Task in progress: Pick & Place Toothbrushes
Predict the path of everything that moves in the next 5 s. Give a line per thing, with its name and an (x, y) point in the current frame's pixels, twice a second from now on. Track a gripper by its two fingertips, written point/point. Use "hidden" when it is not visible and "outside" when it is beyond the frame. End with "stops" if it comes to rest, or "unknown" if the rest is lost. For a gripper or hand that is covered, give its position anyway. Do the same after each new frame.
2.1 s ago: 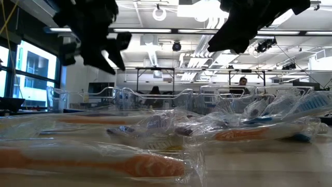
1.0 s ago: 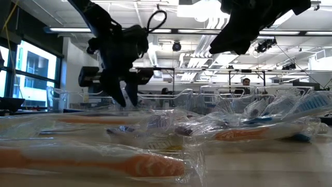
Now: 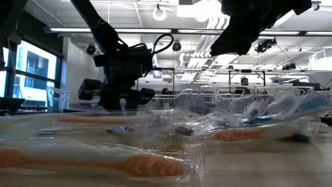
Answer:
wrapped green toothbrush: (143, 118) (144, 118) (145, 117) (146, 117) (145, 112) (138, 98) (145, 67) (146, 72) (146, 77) (146, 86) (145, 98)
robot's left gripper: (129, 127)/(119, 127) (128, 126)/(125, 126) (132, 126)/(130, 126) (132, 126)/(130, 126) (131, 111)/(129, 111) (120, 93)/(119, 94) (143, 60)/(142, 60) (138, 63)/(138, 63) (145, 76)/(145, 76) (145, 88)/(145, 88) (144, 95)/(145, 95)

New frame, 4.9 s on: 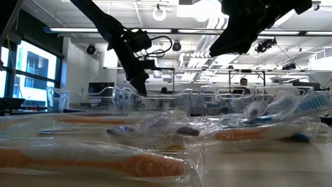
wrapped green toothbrush: (145, 97) (146, 102) (146, 107) (147, 110) stops
robot's left gripper: (144, 95)/(145, 95) (144, 94)/(146, 95) (145, 93)/(147, 94) (159, 84)/(160, 86) (165, 61)/(165, 64) (148, 50)/(148, 53) (142, 21)/(141, 24) (141, 19)/(139, 22) (141, 19)/(139, 22) (141, 20)/(139, 23) (139, 26)/(136, 29)
robot's right gripper: (211, 51)/(211, 54) (211, 51)/(211, 54) (211, 51)/(211, 54) (211, 51)/(211, 54) (210, 51)/(211, 54) (209, 51)/(210, 54) (208, 50)/(209, 53) (208, 50)/(209, 53) (208, 50)/(209, 53) (207, 48)/(208, 52) (220, 49)/(218, 54)

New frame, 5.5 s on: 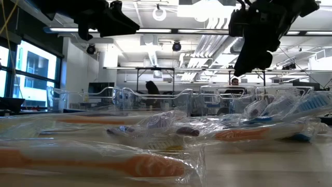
wrapped purple and white toothbrush: (269, 111) (269, 111) (269, 111) (269, 111) (269, 111) (269, 111) (270, 112) (275, 114) (281, 108) (272, 70) (256, 52)
wrapped orange and white toothbrush: (266, 132) (266, 132) (266, 132) (266, 132) (266, 132) (266, 132) (265, 133) (268, 134) (281, 138) stops
robot's right gripper: (236, 69)/(236, 74) (239, 67)/(240, 73) (244, 62)/(245, 70) (243, 54)/(247, 64) (255, 47)/(264, 57) (265, 61)/(275, 71) (263, 104)/(275, 111) (262, 124)/(272, 129) (265, 118)/(269, 120) (250, 67)/(251, 68) (240, 35)/(240, 36)

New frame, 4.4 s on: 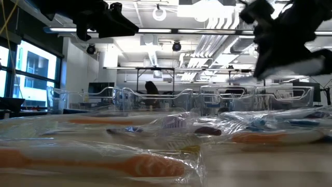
wrapped purple and white toothbrush: (275, 73) (259, 56) (248, 47) (257, 75) (262, 94) (269, 103) (271, 105) stops
robot's left gripper: (138, 30)/(134, 33) (138, 30)/(134, 33) (138, 30)/(134, 33) (138, 30)/(134, 33) (138, 30)/(134, 33) (137, 32)/(133, 35) (137, 32)/(133, 35) (135, 36)/(131, 40) (135, 39)/(131, 42) stops
robot's right gripper: (254, 77)/(256, 79) (239, 36)/(239, 37) (245, 49)/(245, 50) (255, 75)/(256, 75) (258, 93)/(259, 93) (255, 98)/(262, 97) (249, 79)/(256, 80) (235, 55)/(238, 58) (228, 46)/(228, 48) (225, 63)/(226, 65) (222, 74)/(223, 75)

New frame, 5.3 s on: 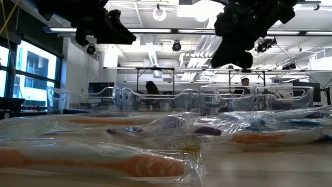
robot's left gripper: (135, 39)/(132, 42) (135, 39)/(132, 42) (135, 39)/(132, 41) (136, 36)/(133, 37) (135, 36)/(132, 36) (135, 36)/(132, 36) (135, 37)/(132, 38) (132, 43)/(128, 44) (128, 41)/(123, 38) stops
robot's right gripper: (212, 63)/(213, 66) (210, 60)/(211, 62) (209, 59)/(210, 62) (207, 55)/(207, 58) (215, 65)/(215, 66) (224, 64)/(224, 64) (226, 64)/(229, 70) (225, 63)/(228, 70) (218, 59)/(221, 66) (215, 53)/(218, 61) (231, 66)/(237, 73)

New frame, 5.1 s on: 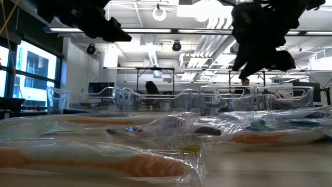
robot's left gripper: (130, 39)/(125, 37) (130, 39)/(124, 37) (129, 40)/(124, 38) (129, 42)/(125, 41) stops
robot's right gripper: (235, 71)/(241, 77) (240, 85)/(245, 88) (240, 104)/(244, 105) (248, 106)/(251, 105) (258, 109)/(258, 109) (265, 120)/(265, 120) (268, 126)/(268, 126) (253, 109)/(253, 109) (256, 110)/(256, 110) (255, 122)/(256, 121) (256, 130)/(255, 129)

